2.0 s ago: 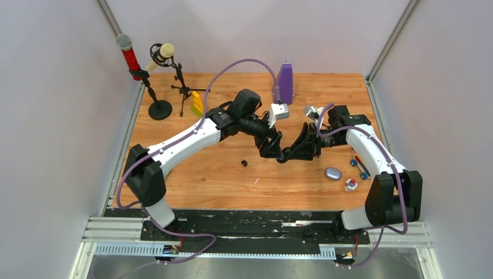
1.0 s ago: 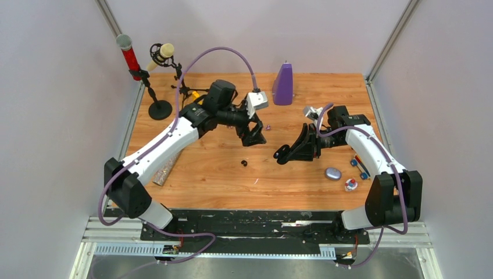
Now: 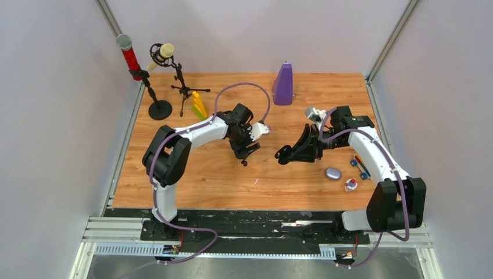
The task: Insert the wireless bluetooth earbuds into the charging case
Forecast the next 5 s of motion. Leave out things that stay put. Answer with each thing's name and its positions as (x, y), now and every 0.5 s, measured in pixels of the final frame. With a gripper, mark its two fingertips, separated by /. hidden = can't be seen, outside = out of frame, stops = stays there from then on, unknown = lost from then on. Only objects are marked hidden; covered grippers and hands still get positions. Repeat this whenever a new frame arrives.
black charging case: (283, 154) (285, 162) stops
robot's left gripper: (241, 146)/(246, 159) (240, 148)/(246, 161) (239, 148)/(245, 160) (237, 149)/(242, 162) (231, 150)/(236, 164) (232, 152)/(237, 165) (236, 152)/(241, 165) stops
robot's right gripper: (288, 158)/(287, 154) (291, 170)/(289, 164) stops

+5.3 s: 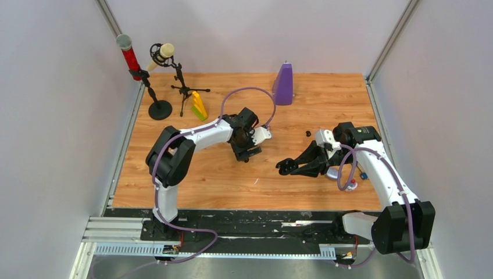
black charging case: (286, 166) (286, 166) (283, 164) (281, 163) (281, 164) (280, 164) (280, 165) (280, 165) (280, 165) (280, 165) (274, 161)
robot's left gripper: (239, 147)/(244, 160) (238, 135)/(244, 152) (241, 120)/(247, 141) (257, 138)/(256, 155) (274, 145)/(274, 156) (281, 155)/(280, 161) (280, 159)/(280, 162) (281, 158)/(280, 166) (280, 159)/(280, 164) stops
robot's right gripper: (290, 172)/(289, 166) (290, 172)/(288, 165) (288, 169)/(287, 164) (287, 168)/(285, 163) (286, 169)/(284, 164) (286, 169)/(284, 164) (286, 170)/(284, 165) (285, 169)/(284, 165) (285, 170)/(283, 165) (285, 170)/(283, 165) (287, 176)/(280, 156)

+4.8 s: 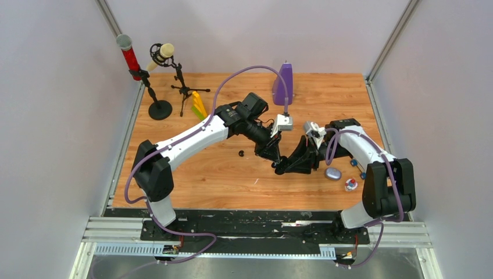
black charging case: (280, 165) (266, 157) (249, 151) (232, 153) (234, 152) (236, 151) stops
robot's left gripper: (280, 160)/(280, 162) (275, 156)/(276, 158) (244, 145)/(245, 148) (228, 146)/(229, 149) (232, 146)/(233, 148) stops
robot's right gripper: (285, 171)/(283, 164) (289, 170)/(283, 152) (302, 141)/(314, 131) (307, 124)/(316, 123) (311, 127)/(316, 127) (309, 130)/(314, 130) (310, 134)/(314, 134) (309, 136)/(314, 138) (305, 142)/(311, 144) (304, 137)/(311, 140) (301, 132)/(306, 134)

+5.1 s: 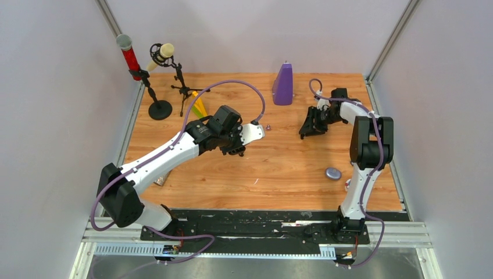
robot's right gripper: (301, 133)/(306, 134) (299, 135)/(304, 136) (292, 134)/(298, 134) (296, 137)/(302, 136) (312, 135)/(317, 136) (309, 138)/(313, 139) (307, 136)/(311, 138) (305, 136)/(310, 137) (307, 136)/(309, 137) stops

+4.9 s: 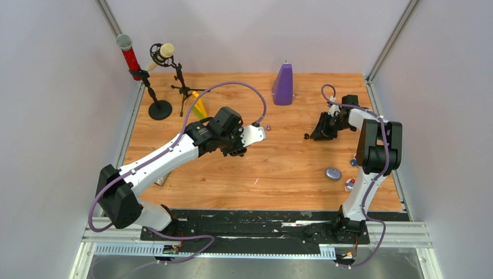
black charging case: (238, 150) (238, 150) (238, 150) (239, 150) (241, 155) (245, 151) (251, 147) (256, 151) stops
robot's left gripper: (236, 144)/(237, 147) (236, 144)/(237, 147) (236, 144)/(237, 147) (237, 145)/(237, 148) (240, 150)/(241, 152) (245, 149)/(246, 151) (250, 143)/(251, 145) (254, 148)/(255, 150) (257, 151)/(258, 152) stops
robot's right gripper: (311, 137)/(314, 139) (307, 137)/(310, 138) (305, 136)/(307, 137) (306, 135)/(307, 135) (313, 129)/(314, 128) (294, 147)/(294, 145) (277, 156)/(277, 155) (269, 154)/(269, 153) (265, 158)/(265, 157) stops

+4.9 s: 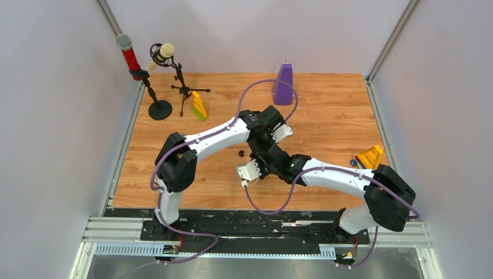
black charging case: (257, 153) (257, 153) (257, 153) (257, 153) (257, 153) hidden hidden (216, 134) (212, 134) stops
robot's left gripper: (258, 151)/(258, 153) (258, 151)/(258, 153) (258, 152)/(258, 153) (258, 151)/(258, 153) (259, 151)/(260, 153) (259, 149)/(260, 151) (244, 142)/(245, 143) (209, 131)/(211, 132) (204, 129)/(206, 131) stops
robot's right gripper: (264, 156)/(263, 155) (264, 156)/(264, 155) (265, 157)/(264, 156) (265, 158)/(264, 154) (267, 159)/(266, 155) (270, 162)/(269, 152) (268, 164)/(268, 154) (252, 147)/(254, 139) (243, 152)/(247, 146) (237, 150)/(240, 146) (244, 150)/(245, 149)

